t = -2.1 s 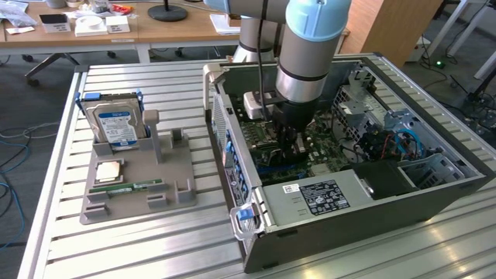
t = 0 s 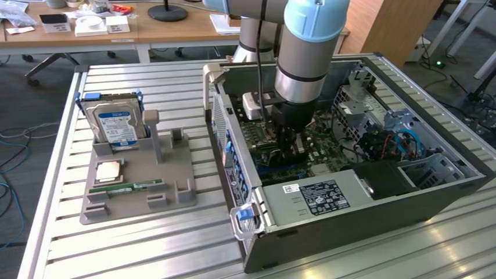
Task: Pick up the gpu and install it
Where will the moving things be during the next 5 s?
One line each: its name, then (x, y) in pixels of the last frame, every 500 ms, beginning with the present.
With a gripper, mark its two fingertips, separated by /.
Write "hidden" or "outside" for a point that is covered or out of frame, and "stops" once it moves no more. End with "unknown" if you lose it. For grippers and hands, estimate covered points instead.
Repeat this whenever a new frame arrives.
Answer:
gripper: (279, 154)/(282, 160) (279, 154)/(282, 160) (279, 154)/(282, 160) (279, 154)/(282, 160) (279, 154)/(282, 160) (279, 153)/(282, 160) (278, 150)/(284, 163) (277, 146)/(285, 166) (277, 146)/(285, 165) stops

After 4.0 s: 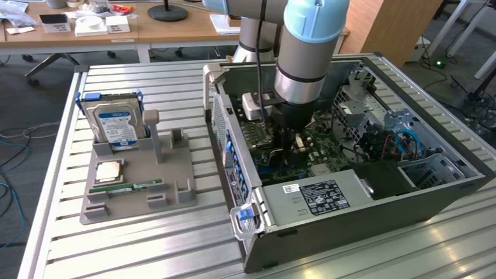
gripper: (277, 146)/(285, 165) (277, 145)/(286, 164) (278, 143)/(287, 162) (279, 139)/(288, 159) (280, 135)/(289, 155) (281, 130)/(290, 150) (282, 126)/(292, 146) (283, 123)/(292, 143) (283, 121)/(293, 141) (284, 119)/(293, 139) (284, 117)/(294, 137)

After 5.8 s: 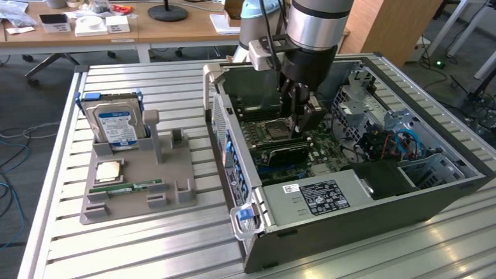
gripper: (284, 116)/(294, 136) (285, 116)/(294, 136) (285, 116)/(294, 136) (285, 115)/(294, 135) (284, 114)/(294, 134) (284, 114)/(294, 134) (284, 114)/(294, 134) (285, 115)/(293, 133) (286, 119)/(291, 131) (288, 123)/(289, 127) (289, 125)/(289, 125)

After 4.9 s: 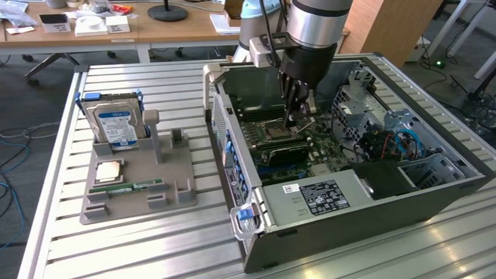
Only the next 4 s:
gripper: (289, 125)/(289, 125) (289, 125)/(289, 125) (288, 125)/(289, 125) (288, 127)/(288, 128) (287, 131)/(287, 131) (286, 133)/(286, 134) (286, 133)/(286, 134) (285, 135)/(285, 136) (284, 138)/(285, 139)

